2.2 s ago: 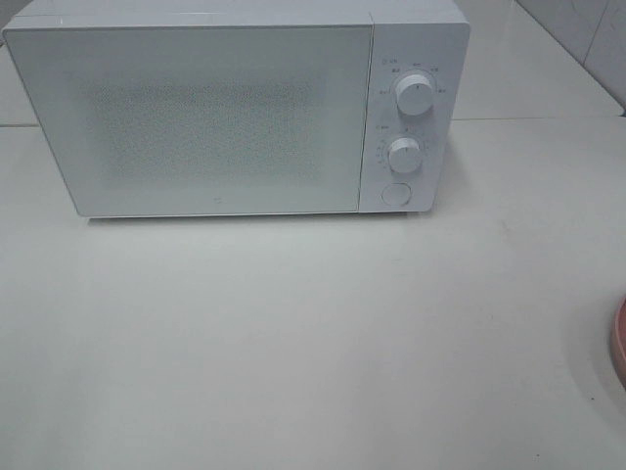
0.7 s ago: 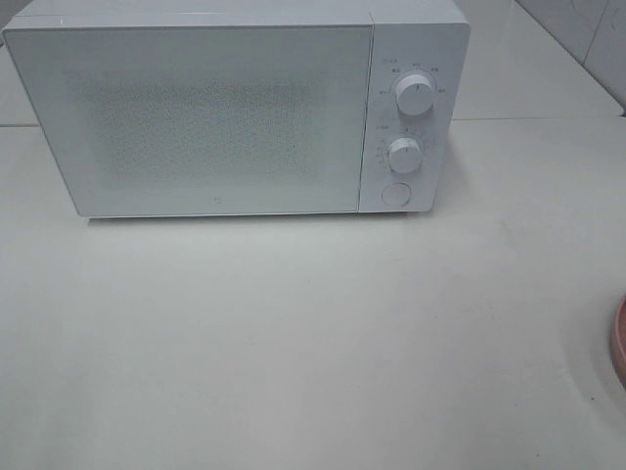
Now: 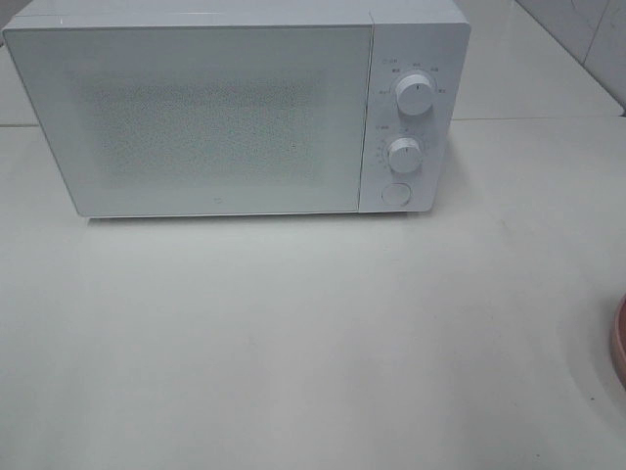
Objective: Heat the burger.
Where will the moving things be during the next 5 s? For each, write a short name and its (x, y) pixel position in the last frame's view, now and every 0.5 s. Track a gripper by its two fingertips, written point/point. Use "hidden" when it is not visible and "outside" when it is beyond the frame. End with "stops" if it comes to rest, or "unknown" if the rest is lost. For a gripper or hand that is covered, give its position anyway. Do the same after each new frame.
black robot gripper: outside outside (573, 143)/(580, 139) (516, 172)/(523, 168) (460, 201)/(467, 198) (452, 203)/(459, 200) (464, 213)/(468, 208) (463, 231)/(465, 222) (437, 239)/(438, 230) (414, 226)/(415, 218) (408, 216)/(409, 209)

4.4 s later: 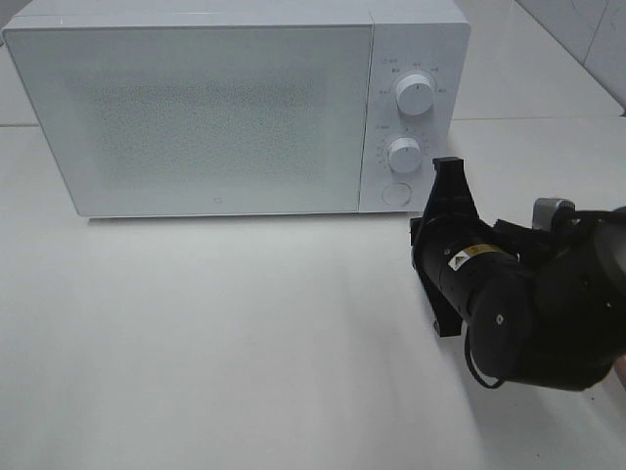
white microwave door: (200, 121) (200, 121) (200, 121) (200, 121) (200, 121) (195, 131) (164, 180) (103, 230) (59, 255) stops
black robot gripper: (415, 228)/(416, 220) (409, 218)/(410, 211) (404, 208)/(405, 201) (398, 199)/(399, 192) (394, 196)/(395, 190) (393, 195)/(394, 189) (393, 197)/(394, 191) (395, 196)/(396, 189) (404, 189)/(405, 181) (425, 204)/(425, 196) (419, 255)/(432, 198)

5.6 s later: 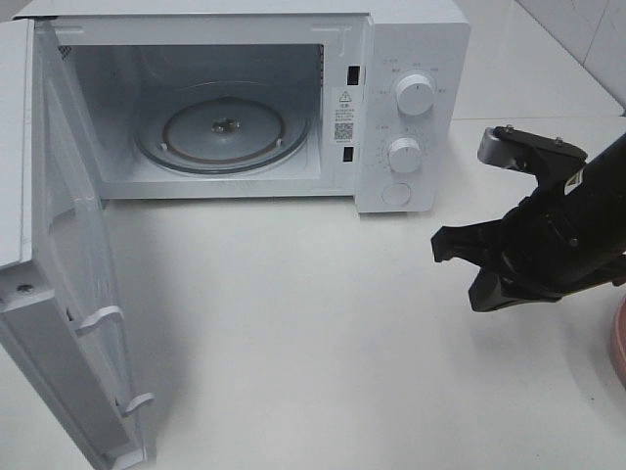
black robot gripper: (476, 306)/(528, 272) (558, 348)/(620, 313) (584, 349)/(624, 319) (581, 363)/(624, 333) (578, 378)/(624, 346) (588, 383)/(624, 353) (617, 379)/(624, 359) (624, 368)/(624, 353) (624, 354)/(624, 340) (624, 342)/(624, 328) (624, 333)/(624, 319)

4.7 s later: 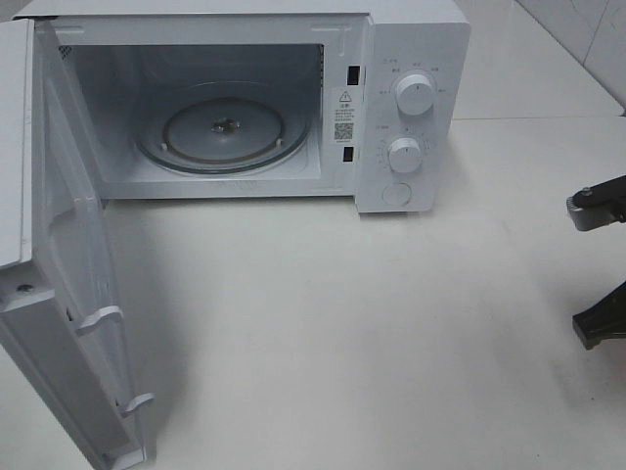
pink plate: hidden hidden (611, 262) (588, 276) (553, 304) (528, 318) (505, 306) (451, 295) (384, 276) (358, 258) (353, 251)
burger: hidden hidden hidden (594, 231) (553, 253) (515, 269) (478, 252) (408, 244) (334, 236) (309, 222) (307, 216)
black robot gripper: (624, 338)/(624, 324) (624, 330)/(624, 315) (617, 323)/(621, 307) (595, 333)/(600, 316) (577, 358)/(582, 339) (561, 377)/(566, 355) (538, 367)/(542, 345) (491, 355)/(495, 334) (444, 329)/(450, 309) (430, 304)/(437, 285) (432, 291)/(438, 273)

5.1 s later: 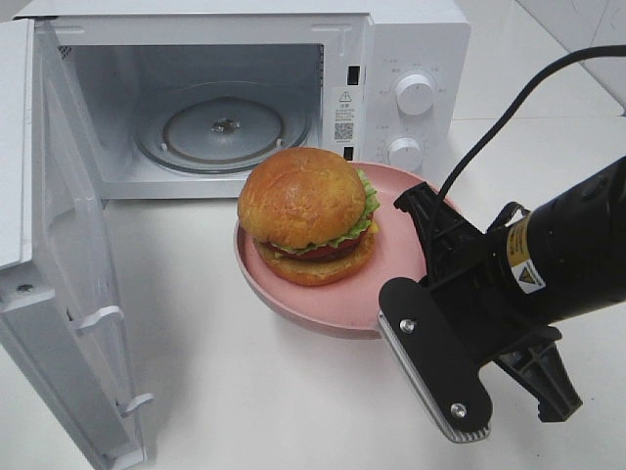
pink plate: (352, 250) (344, 251) (319, 238) (292, 216) (265, 194) (238, 171) (235, 155) (233, 142) (235, 135) (231, 134) (225, 134)
burger: (307, 215) (298, 217) (277, 204) (254, 181) (231, 159) (208, 137) (203, 118) (201, 103) (206, 97) (205, 96) (199, 101)
black robot gripper: (432, 289)/(439, 271) (428, 289)/(435, 271) (395, 271)/(402, 255) (355, 245)/(361, 230) (316, 219)/(321, 205) (276, 193)/(280, 180) (264, 178)/(268, 166) (255, 166)/(258, 155) (251, 158)/(253, 147) (246, 158)/(248, 147) (239, 160)/(243, 148)

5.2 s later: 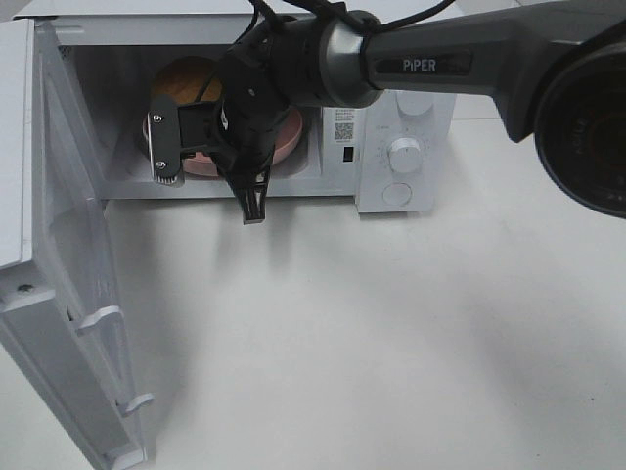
black robot gripper: (237, 161)/(241, 148) (221, 170)/(250, 145) (225, 178)/(266, 158) (248, 193)/(292, 178) (289, 221)/(337, 216) (335, 257)/(387, 266) (435, 278)/(498, 313) (546, 286)/(597, 331) (602, 289)/(624, 323) outside outside

